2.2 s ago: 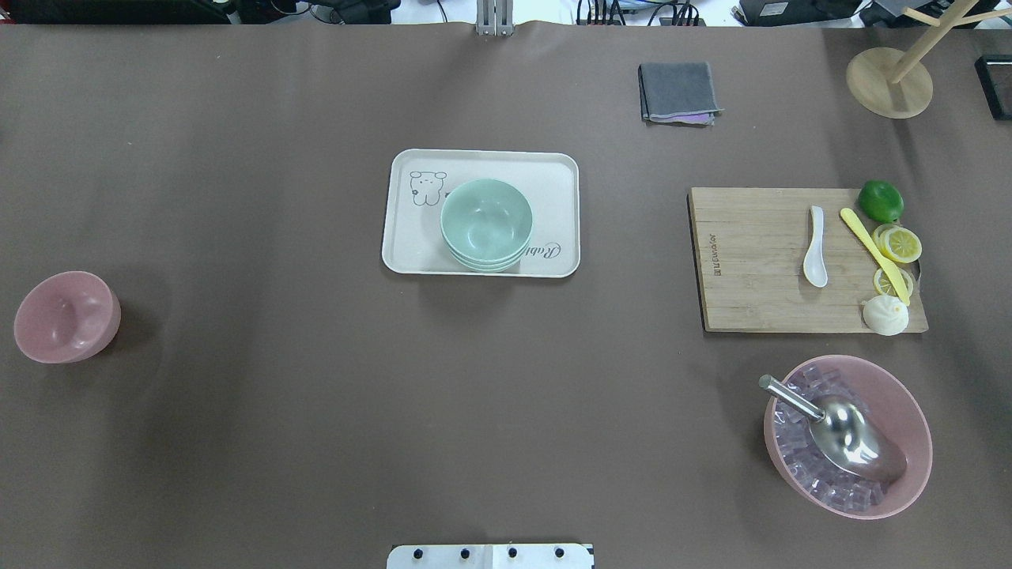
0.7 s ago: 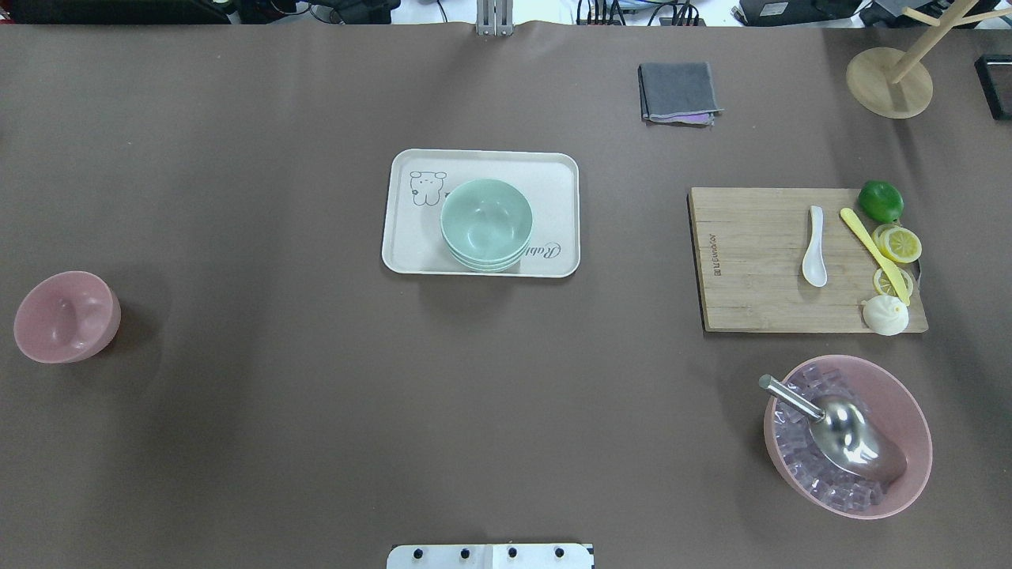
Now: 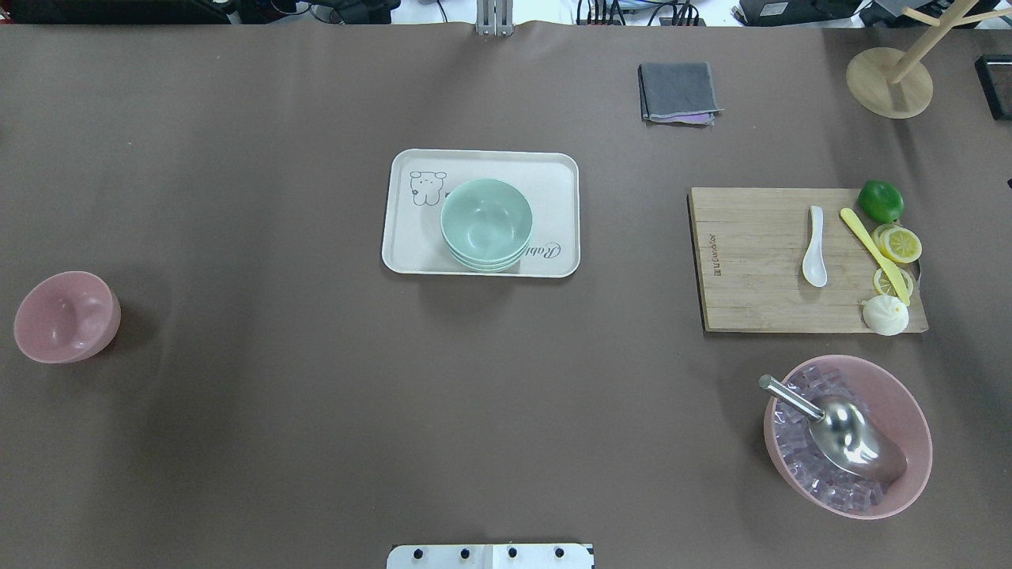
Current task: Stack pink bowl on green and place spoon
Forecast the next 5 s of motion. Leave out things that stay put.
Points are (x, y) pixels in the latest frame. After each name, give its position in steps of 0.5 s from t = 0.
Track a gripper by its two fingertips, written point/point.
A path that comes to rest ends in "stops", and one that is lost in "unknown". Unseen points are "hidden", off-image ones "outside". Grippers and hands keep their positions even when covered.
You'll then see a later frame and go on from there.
small pink bowl: (68, 316) (68, 316) (68, 316) (71, 318) (74, 320) (78, 322) (89, 319) (170, 277) (310, 223) (420, 215) (490, 207)
robot's left gripper: outside outside outside/(44, 288) (29, 305)/(75, 312) (28, 300)/(74, 308) (16, 312)/(60, 319) (45, 318)/(47, 319) (106, 274)/(108, 274) (296, 227)/(298, 227) (424, 220)/(427, 220) (439, 214)/(441, 213)
robot's right gripper: outside (1002, 191)/outside (978, 192)/outside (969, 192)/outside (968, 191)/outside (969, 192)/outside (969, 193)/outside (940, 190)/(996, 183) (829, 212)/(883, 213) (788, 238)/(842, 241) (780, 246)/(832, 250)

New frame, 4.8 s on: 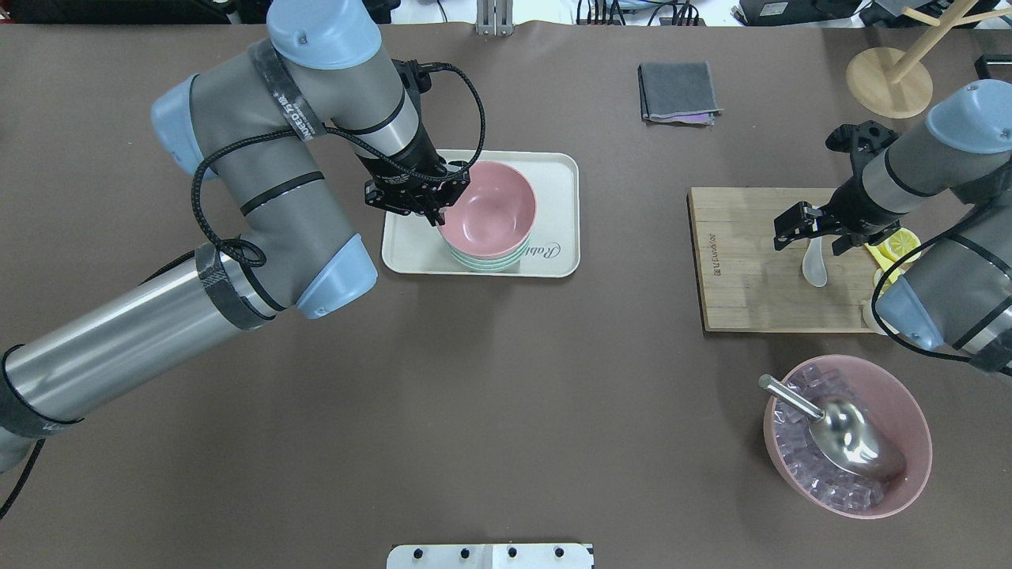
white soup spoon: (814, 251) (814, 251) (817, 252) (787, 222) (669, 213) (524, 217) (513, 221) (503, 224) stops
robot's left gripper: (435, 216)/(438, 216) (442, 208)/(444, 207) (432, 193)/(462, 188) (347, 177)/(407, 164) (197, 192)/(256, 188) (89, 199)/(145, 200) (81, 200)/(136, 201) (79, 202)/(135, 202) (40, 207)/(95, 211) outside outside
robot's right gripper: (778, 244)/(832, 249) (787, 249)/(837, 254) (802, 255)/(825, 257) (785, 230)/(803, 232) (675, 188)/(693, 194) (518, 206)/(536, 216) (491, 209)/(509, 219) (515, 193)/(556, 214) (646, 158)/(705, 186) (888, 187)/(950, 191) outside

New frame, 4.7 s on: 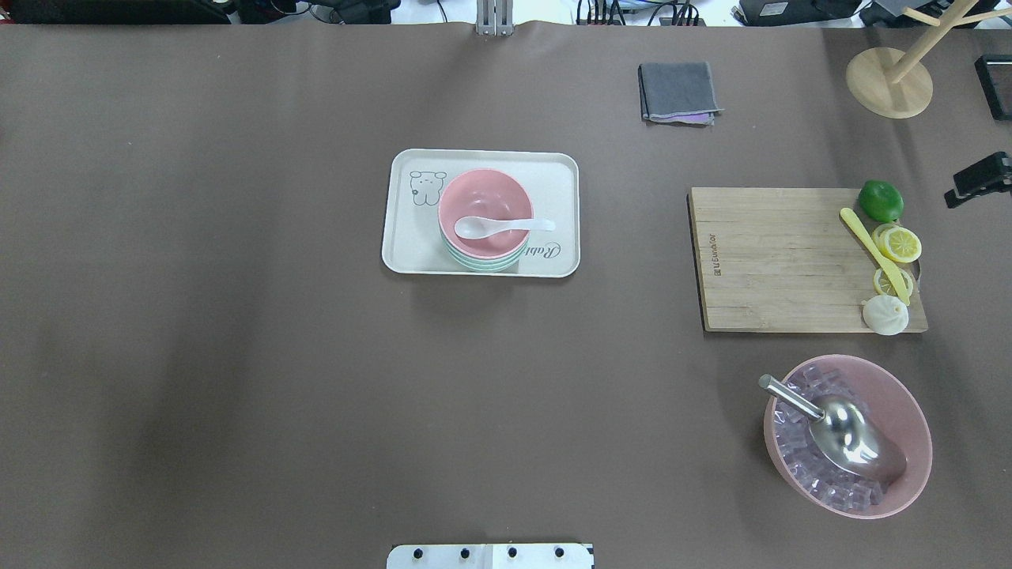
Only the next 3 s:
robot's right gripper: (949, 201)/(1010, 197) outside outside outside (1010, 216)/outside (1009, 212)/outside (1005, 206)/outside

